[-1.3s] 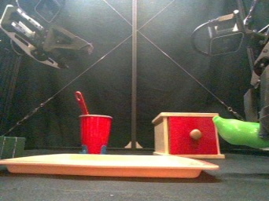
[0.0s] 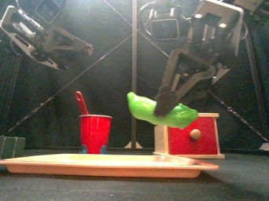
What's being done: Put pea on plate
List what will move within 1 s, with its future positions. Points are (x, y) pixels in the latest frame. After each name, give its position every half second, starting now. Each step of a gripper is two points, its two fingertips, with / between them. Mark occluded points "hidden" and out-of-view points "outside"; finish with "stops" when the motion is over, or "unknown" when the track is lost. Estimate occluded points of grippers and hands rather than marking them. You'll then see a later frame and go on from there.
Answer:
green toy pea pod: (162, 112) (135, 126) (121, 148)
right gripper: (158, 116)/(164, 115) (129, 133)/(137, 131) (121, 138)/(132, 139)

